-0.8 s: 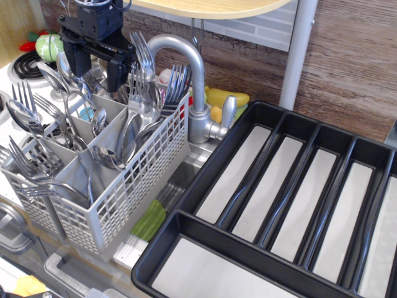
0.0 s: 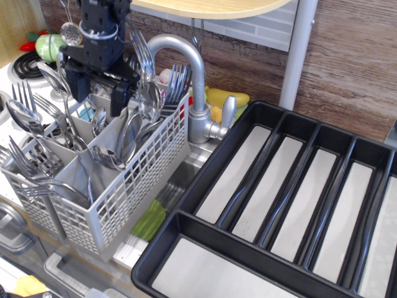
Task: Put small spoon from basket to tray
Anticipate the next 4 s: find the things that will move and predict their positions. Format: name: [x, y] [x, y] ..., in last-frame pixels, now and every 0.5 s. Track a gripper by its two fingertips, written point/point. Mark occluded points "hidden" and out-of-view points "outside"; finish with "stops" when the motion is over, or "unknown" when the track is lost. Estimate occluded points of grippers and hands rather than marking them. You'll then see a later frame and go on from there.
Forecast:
small metal spoon: [102, 150] [99, 152] [96, 153] [99, 124] [142, 73] [195, 69] [208, 99] [212, 130] [215, 149]
black robot gripper: [81, 99]/[116, 114] [79, 111]/[102, 122] [76, 124]/[89, 129] [79, 99]/[86, 103] [131, 37]/[139, 41] [186, 26]/[193, 29] [195, 61]/[202, 64] [195, 98]/[202, 101] [195, 120]/[202, 123]

